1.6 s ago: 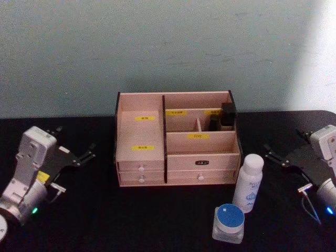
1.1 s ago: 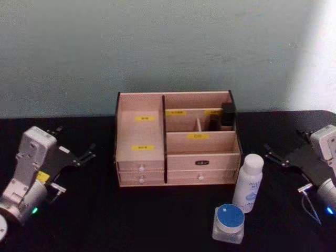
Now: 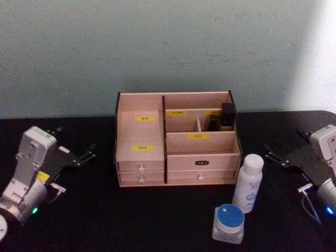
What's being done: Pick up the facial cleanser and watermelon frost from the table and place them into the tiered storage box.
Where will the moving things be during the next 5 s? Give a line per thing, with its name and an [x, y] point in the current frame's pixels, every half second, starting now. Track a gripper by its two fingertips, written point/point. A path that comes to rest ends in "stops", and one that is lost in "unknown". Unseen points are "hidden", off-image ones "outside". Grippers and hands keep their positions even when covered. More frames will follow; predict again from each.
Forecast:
robot's right gripper: [268, 144]/[298, 128] [268, 144]/[298, 128] [266, 147]/[296, 130] [271, 165]/[301, 146] [274, 185]/[302, 164] [264, 200]/[288, 178] [252, 196]/[275, 175] [243, 187]/[267, 166] [238, 185]/[262, 165] [236, 185]/[259, 165] [238, 182]/[257, 166]

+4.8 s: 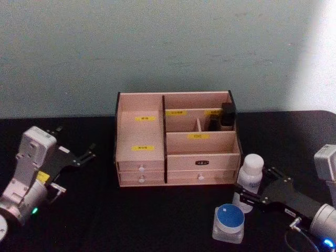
white spray bottle: [248, 183] [250, 175] [251, 166] [250, 153] [235, 121] [217, 96] [203, 97] [192, 98] [191, 104] [190, 110] [190, 114]
robot's right gripper: [236, 184]/[259, 166] [240, 180]/[254, 168] [244, 175]/[258, 163] [246, 149]/[261, 137] [230, 118]/[246, 106] [210, 87]/[225, 78] [195, 88]/[210, 80] [185, 91]/[199, 82] [181, 97]/[195, 88] [183, 104]/[196, 95] [184, 108]/[197, 100]

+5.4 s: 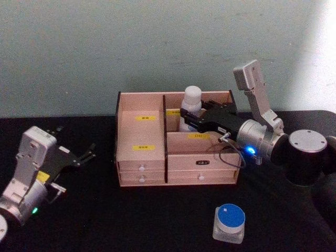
robot's right gripper: [184, 109]/[198, 100] [180, 112]/[202, 97] [180, 112]/[203, 97] [195, 119]/[219, 102] [211, 159]/[230, 135] [223, 205]/[236, 175] [228, 225]/[238, 193] [227, 226]/[238, 195] [224, 227]/[235, 196] stops

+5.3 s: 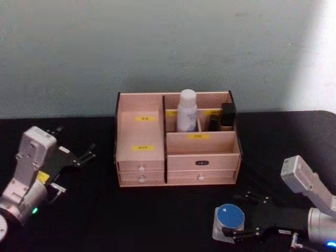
clear jar with blue lid: [228, 224] [229, 222] [229, 222] [229, 222] [226, 210] [210, 186] [187, 162] [164, 136] [144, 124] [139, 125] [138, 129]
robot's right gripper: [224, 228]/[235, 197] [224, 226]/[234, 199] [225, 223]/[233, 201] [225, 223]/[233, 201] [224, 214]/[232, 192] [207, 188]/[216, 165] [182, 162]/[193, 140] [157, 132]/[169, 113] [135, 120]/[148, 102] [131, 123]/[144, 107] [131, 127]/[144, 112]

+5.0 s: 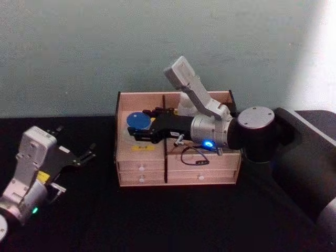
robot's right gripper: [131, 127]/[144, 112] [131, 128]/[145, 113] [129, 131]/[147, 110] [129, 131]/[148, 110] [138, 114]/[158, 93] [178, 108]/[202, 87] [234, 106]/[264, 92] [253, 111]/[286, 104] [254, 124]/[286, 119] stops

